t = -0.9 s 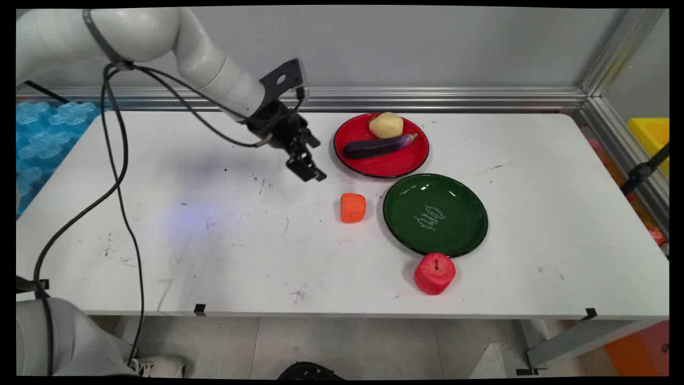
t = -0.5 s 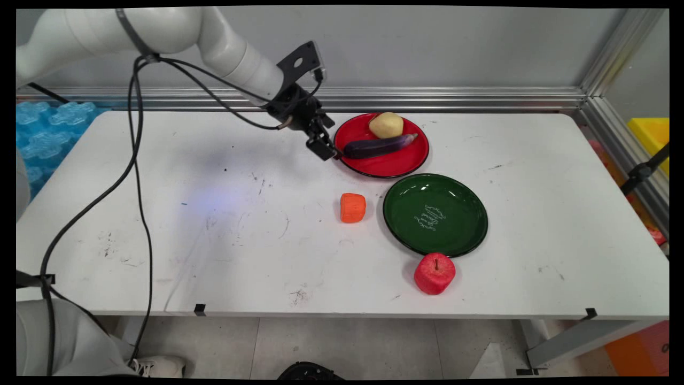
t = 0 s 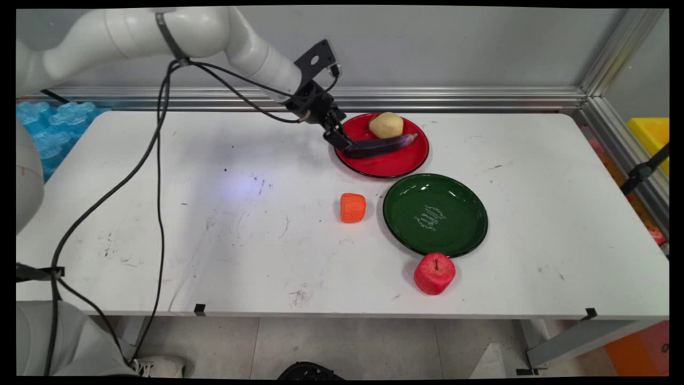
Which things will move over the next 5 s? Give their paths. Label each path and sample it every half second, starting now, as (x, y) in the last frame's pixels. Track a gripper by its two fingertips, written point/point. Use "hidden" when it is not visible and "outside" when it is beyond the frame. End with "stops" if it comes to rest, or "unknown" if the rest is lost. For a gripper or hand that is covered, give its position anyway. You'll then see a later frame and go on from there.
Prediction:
purple eggplant: (378, 147) (378, 147) (379, 147) (379, 147) (380, 148) (387, 145) (382, 140) (361, 150) (332, 167) (325, 175) (326, 179)
robot gripper: (349, 147)/(344, 117) (362, 146)/(357, 119) (366, 149)/(362, 125) (369, 152)/(366, 131) (372, 155)/(370, 138) (378, 149)/(376, 137) (371, 146)/(370, 133) (350, 156)/(350, 142) (324, 173)/(323, 159) (317, 180)/(317, 167) (318, 184)/(318, 171)

